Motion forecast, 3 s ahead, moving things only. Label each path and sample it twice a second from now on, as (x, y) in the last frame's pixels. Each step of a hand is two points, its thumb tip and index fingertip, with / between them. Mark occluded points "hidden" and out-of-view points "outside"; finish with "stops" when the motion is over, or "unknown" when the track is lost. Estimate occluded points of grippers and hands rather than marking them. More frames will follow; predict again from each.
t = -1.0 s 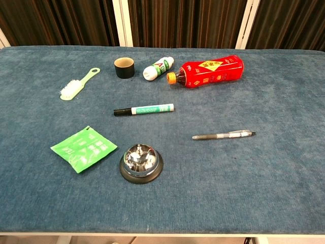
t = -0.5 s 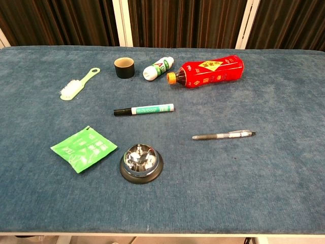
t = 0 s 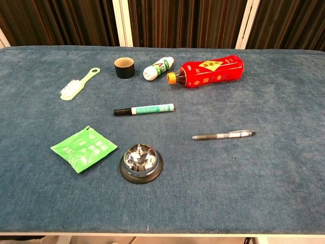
clear pen with grey grip: (224, 135) (224, 135) (224, 135) (224, 135) (223, 134) (221, 126) (194, 77)
robot hand: outside (290, 126)/(275, 104) (251, 139)/(240, 121) (237, 140)/(230, 127) (227, 139)/(225, 130) (222, 131)/(221, 124) (196, 81)/(196, 74)

